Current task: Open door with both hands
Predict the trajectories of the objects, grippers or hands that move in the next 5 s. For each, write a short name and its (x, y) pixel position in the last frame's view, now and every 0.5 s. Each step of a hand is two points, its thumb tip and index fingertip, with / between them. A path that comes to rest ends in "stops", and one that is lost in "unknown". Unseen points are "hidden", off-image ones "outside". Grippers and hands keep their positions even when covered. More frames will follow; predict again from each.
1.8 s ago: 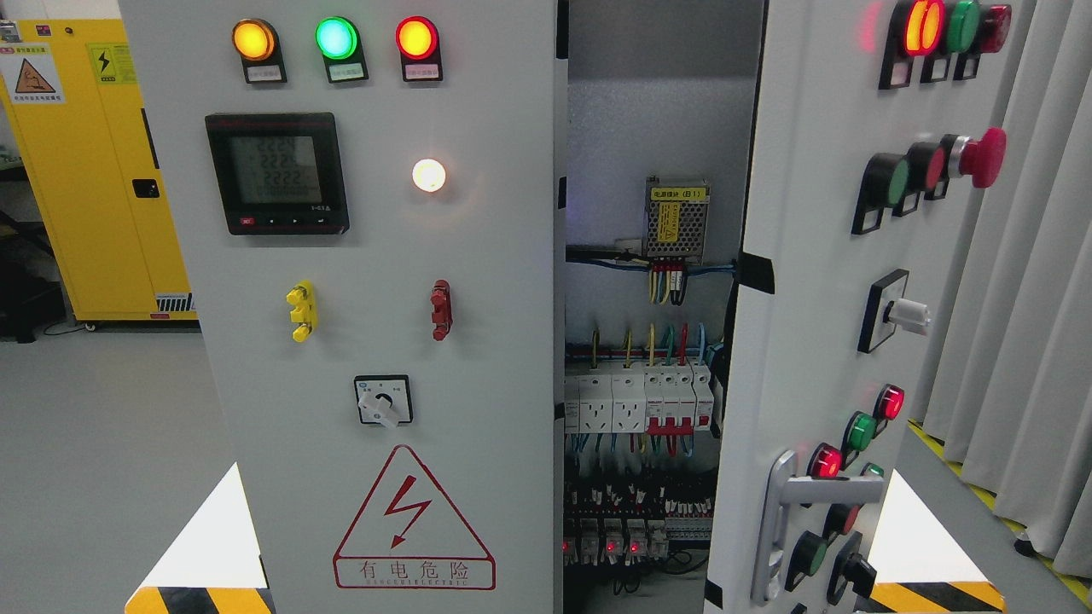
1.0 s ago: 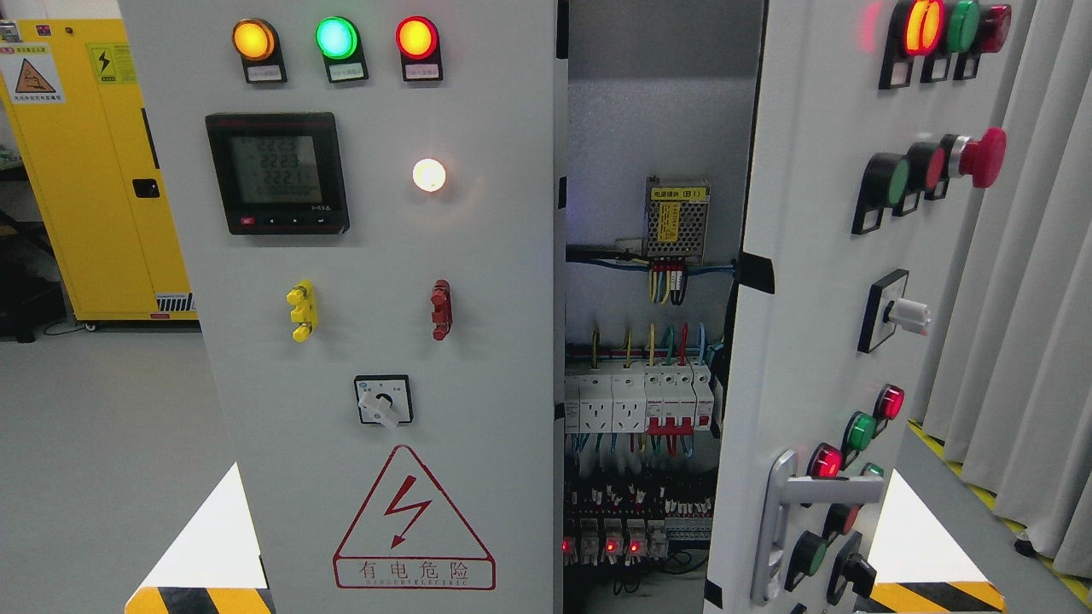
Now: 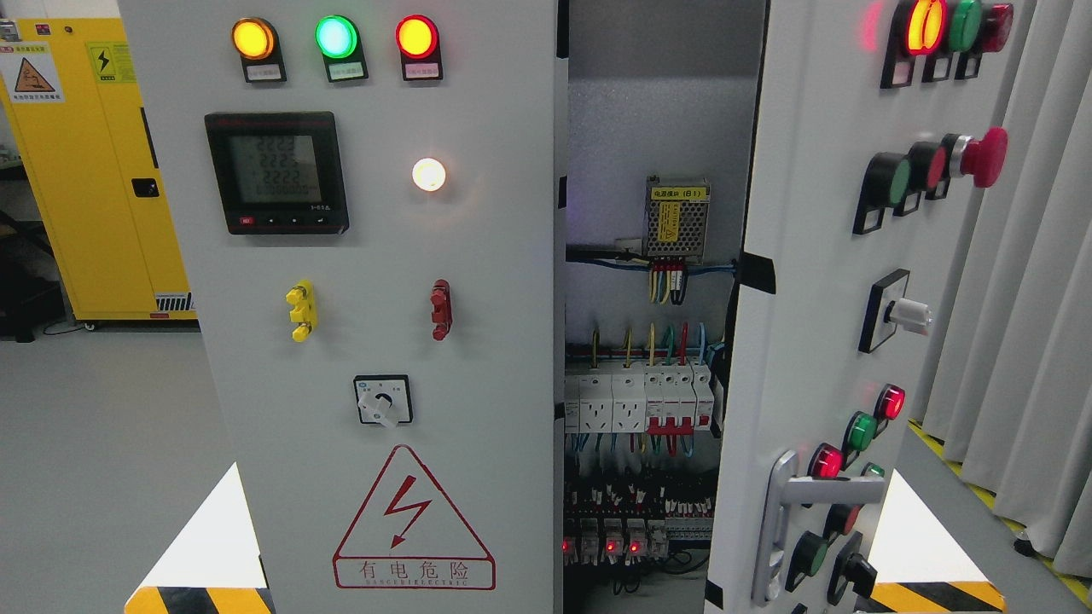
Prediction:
left robot hand: outside outside outside (367, 585)/(477, 565) (395, 508)/(508, 499) (426, 433)/(541, 434) (474, 344)/(600, 361) (547, 281)/(683, 323) (591, 257)/(727, 314) (633, 244)/(761, 307) (681, 232)/(801, 299)

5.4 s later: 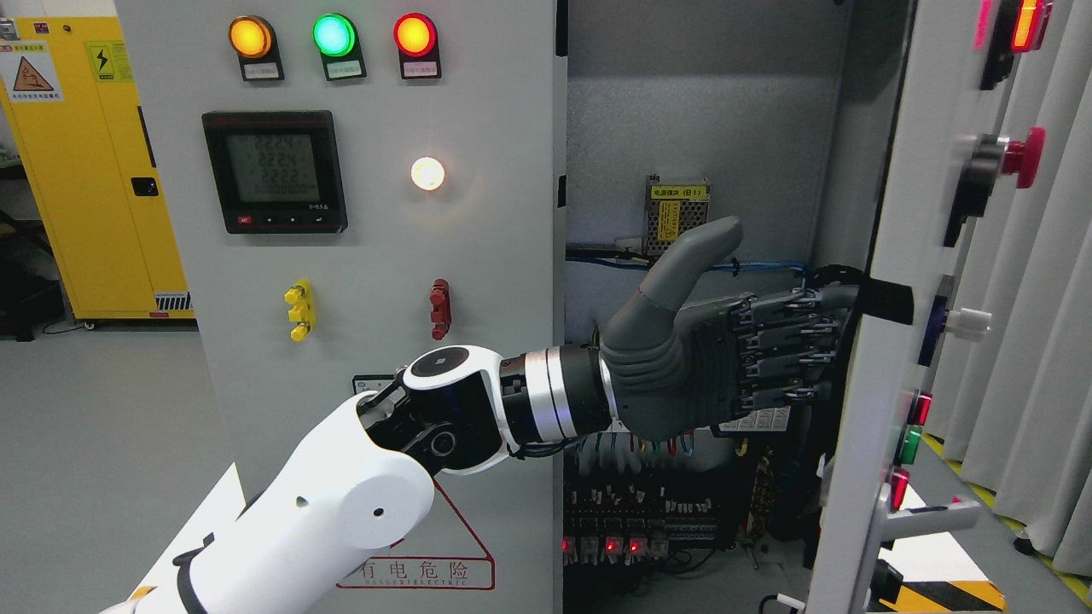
grey cabinet door with push buttons and handle: (909, 293) (962, 304) (987, 313) (995, 319) (1003, 327) (1008, 334) stops
left robot hand: (735, 225)/(858, 295) (809, 223)/(959, 300) (874, 235)/(1022, 311) (930, 244)/(1066, 317) (1013, 263)/(1090, 338) (1088, 276)/(1090, 356) (1090, 289)/(1090, 374) (1090, 300)/(1090, 385) (1090, 305)/(1090, 391) (998, 305)/(1090, 378) (786, 412)/(889, 457)

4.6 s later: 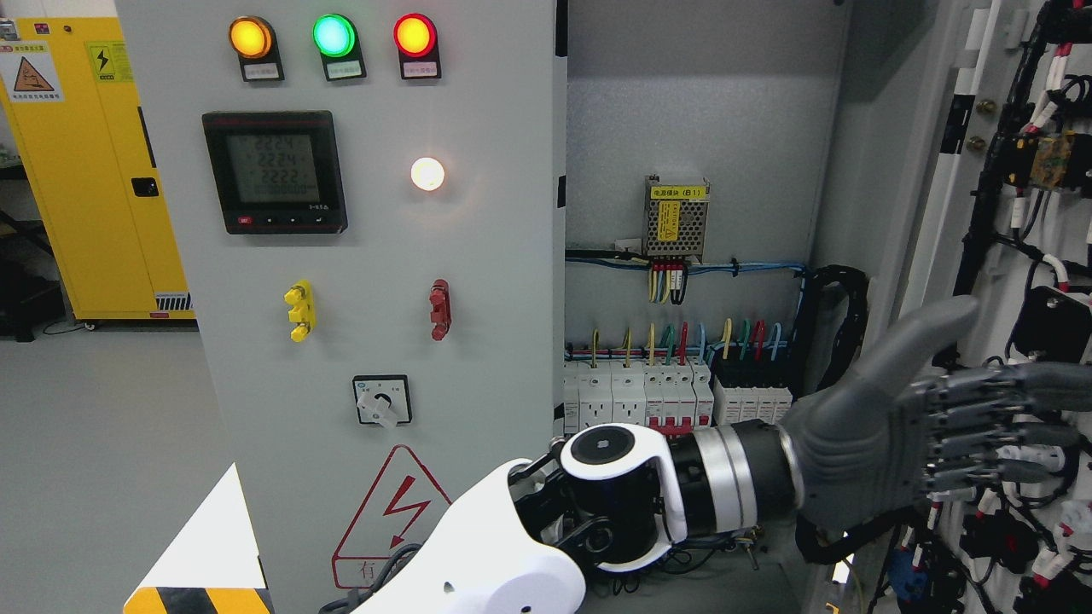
left robot hand: (973, 305)/(1090, 375) (736, 440)/(835, 479) outside outside outside outside outside outside outside outside outside

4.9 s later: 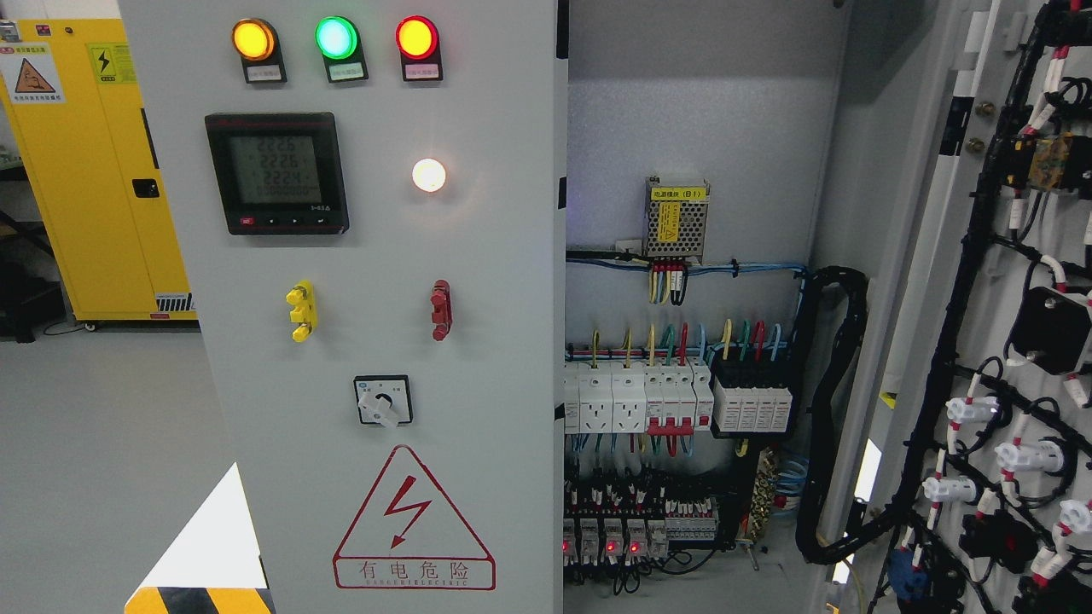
right robot hand: outside outside (684, 596)/(667, 562) (673, 507)/(655, 453) (662, 421)/(645, 369) (651, 359)/(632, 321) (634, 330)/(611, 303) (621, 322)/(595, 299) (615, 319)/(586, 298) (612, 313)/(579, 295) (615, 306)/(575, 291)

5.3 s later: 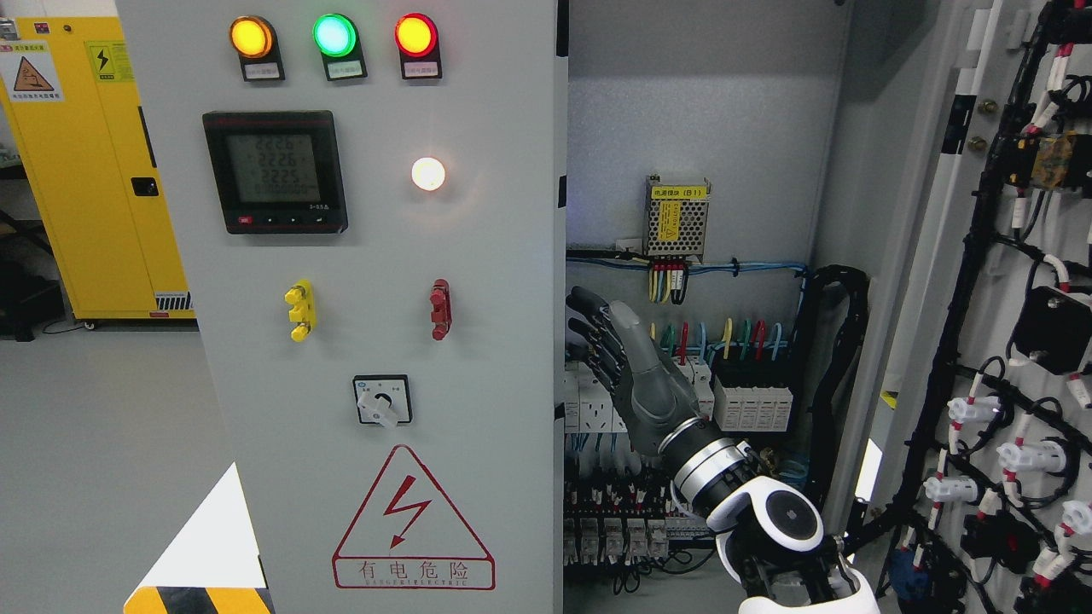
grey cabinet door with meter and warning sign: (375, 293) (375, 293) (375, 293) (375, 293) (375, 293) (375, 293) (373, 293) (353, 291) (262, 299) (109, 327) (99, 333)
right robot hand: (616, 305)/(572, 290) (619, 301)/(565, 289) (612, 301)/(548, 292) (607, 298)/(537, 292) (607, 298)/(532, 292) (610, 295)/(532, 289) (606, 297)/(529, 290) (603, 300)/(527, 293) (600, 310)/(521, 302) (590, 336)/(505, 327) (557, 388)/(460, 385)

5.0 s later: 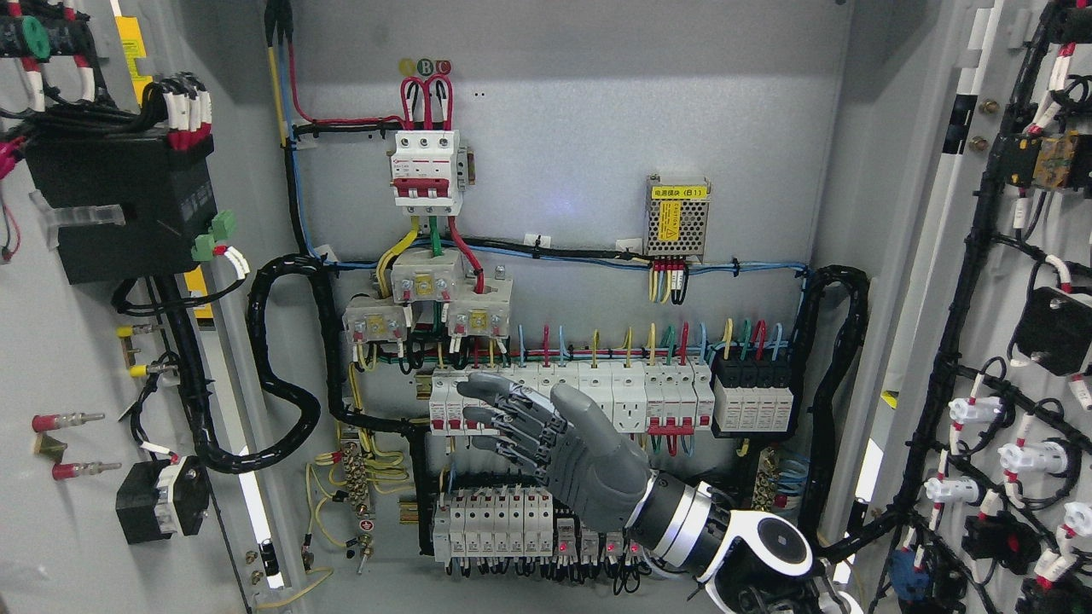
right robot hand: (556, 389)/(459, 385) (485, 491)/(392, 481) outside outside outside outside outside outside outside outside outside

